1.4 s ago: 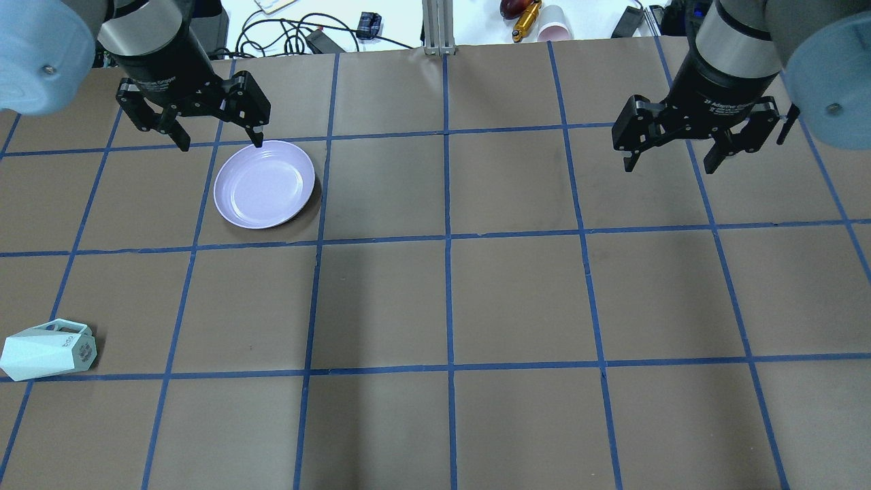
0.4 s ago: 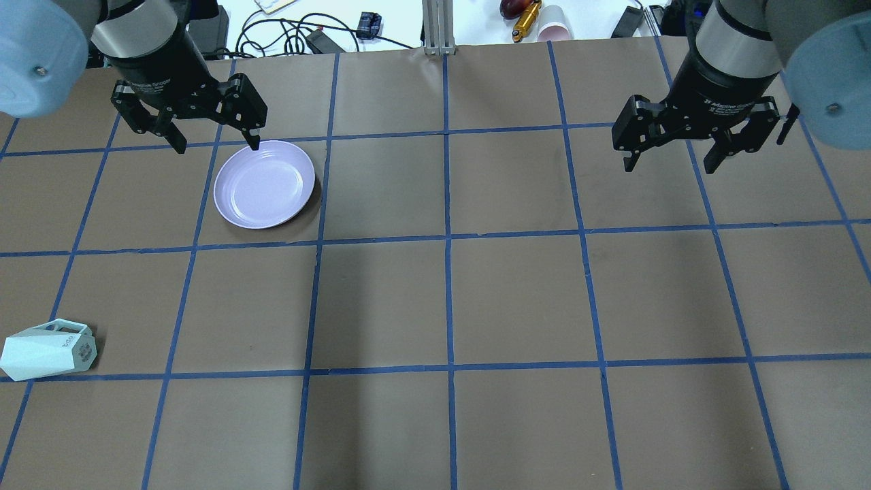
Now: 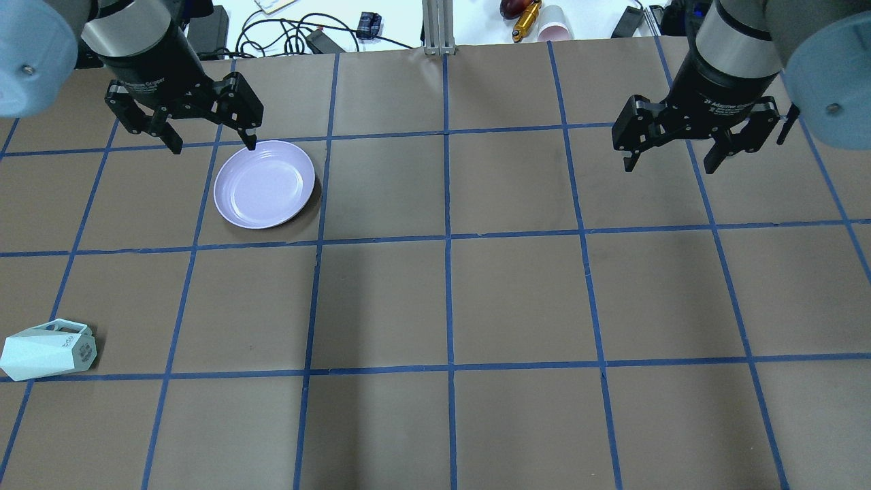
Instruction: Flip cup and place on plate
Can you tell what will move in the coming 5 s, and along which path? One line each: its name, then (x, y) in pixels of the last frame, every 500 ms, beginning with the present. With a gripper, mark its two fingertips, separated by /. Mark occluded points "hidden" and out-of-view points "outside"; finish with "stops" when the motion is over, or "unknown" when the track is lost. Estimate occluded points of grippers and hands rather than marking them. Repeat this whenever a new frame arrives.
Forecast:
robot's left gripper: (185, 149)/(252, 145) (187, 162)/(254, 157) (186, 173)/(253, 169) (178, 172)/(245, 166) (119, 170)/(185, 160) (31, 183)/(95, 170) outside/(8, 209) outside outside outside outside/(20, 334)

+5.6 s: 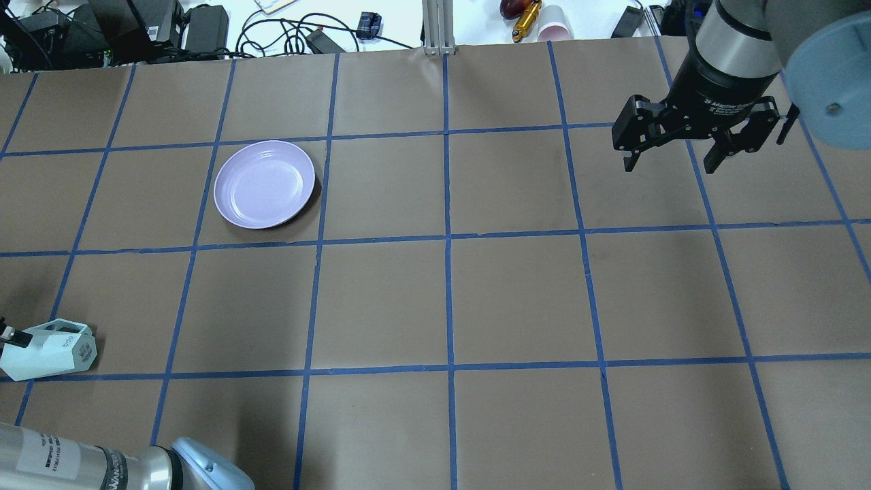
mint green hexagonal cup: (48, 350) (48, 350) (48, 348) (46, 338) (30, 306) (16, 278) (26, 223) (85, 182) (143, 142) (178, 147) (211, 156)
robot's left gripper: (24, 359)/(41, 344) (41, 359)/(55, 342) (60, 348)/(68, 335) (60, 333)/(63, 329) (41, 302)/(44, 300) (20, 273)/(24, 271) (26, 210)/(30, 208) (83, 162)/(89, 161) (164, 129)/(170, 128) (220, 135)/(226, 134) (248, 147)/(253, 147)

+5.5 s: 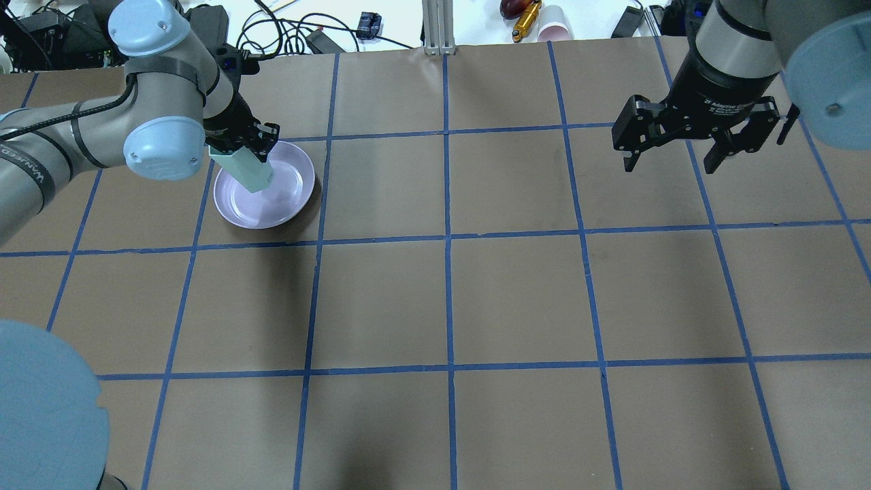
robot's left gripper: (264, 157)/(269, 157) (264, 164)/(269, 165) (267, 169)/(273, 169) (261, 171)/(284, 171) (242, 161)/(289, 159) (227, 139)/(278, 135) (200, 121)/(257, 111) (198, 132)/(259, 120) (204, 140)/(268, 130) stops

